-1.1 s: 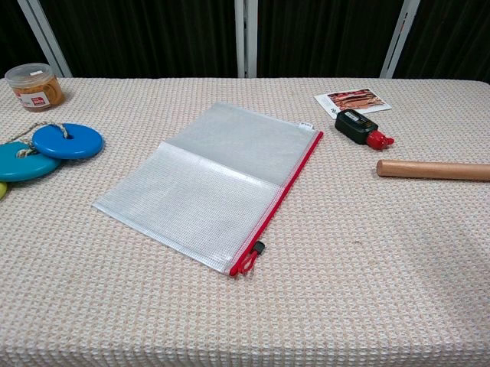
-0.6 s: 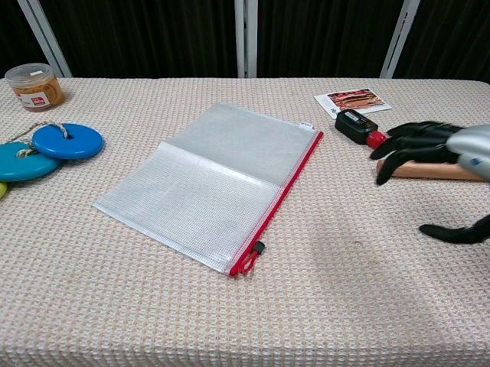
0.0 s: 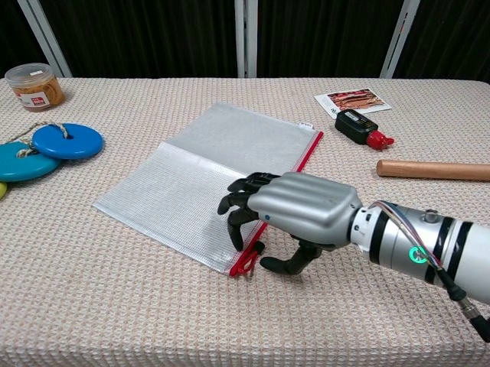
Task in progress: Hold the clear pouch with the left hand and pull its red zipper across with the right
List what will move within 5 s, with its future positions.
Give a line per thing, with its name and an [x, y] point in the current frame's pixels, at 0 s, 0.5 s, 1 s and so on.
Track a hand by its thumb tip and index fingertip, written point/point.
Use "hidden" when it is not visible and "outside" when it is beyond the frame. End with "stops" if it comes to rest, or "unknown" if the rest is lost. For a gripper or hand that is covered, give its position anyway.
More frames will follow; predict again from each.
clear mesh pouch with red zipper: [213, 183] [214, 187] [214, 187] [212, 177] [207, 158] [196, 139] [186, 133] [185, 132] [183, 128] [177, 123] [167, 118]
left robot hand: outside outside outside outside [50, 139]/[55, 89] [123, 145]/[144, 95] [143, 127]/[158, 89] [147, 112]/[162, 84] [147, 106]/[162, 90] [142, 97]/[147, 88] [134, 86]/[124, 78]
right robot hand: [261, 261]/[240, 249] [260, 268]/[245, 259] [256, 261]/[253, 257] [234, 216]/[230, 212] [186, 136]/[182, 131] [138, 64]/[136, 59] [131, 44]/[129, 40] [131, 41]/[129, 37] [134, 44]/[132, 41] [156, 58]/[154, 54] [187, 73]/[184, 69]

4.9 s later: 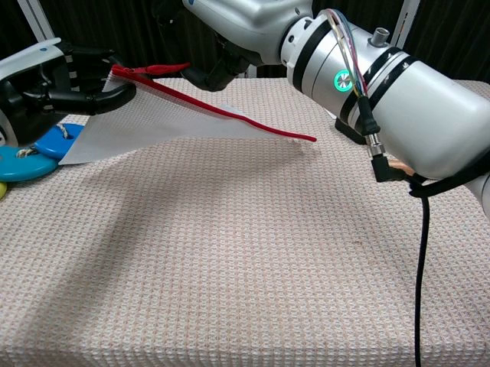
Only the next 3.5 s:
clear mesh pouch with red zipper: [170, 119] [155, 117] [155, 112] [175, 117] [189, 117] [216, 125] [240, 155] [240, 168]
left robot hand: [136, 89]/[127, 80] [126, 76]/[113, 67] [112, 62]/[96, 57] [101, 81]/[88, 74] [98, 91]/[86, 82] [99, 103]/[102, 92] [59, 123]/[75, 97] [0, 126]/[4, 85]
right robot hand: [182, 71]/[179, 67] [205, 80]/[202, 77] [234, 86]/[231, 81] [320, 105]/[319, 100] [382, 120]/[382, 114] [408, 134]/[404, 126] [434, 158]/[422, 130] [468, 173]/[455, 119]

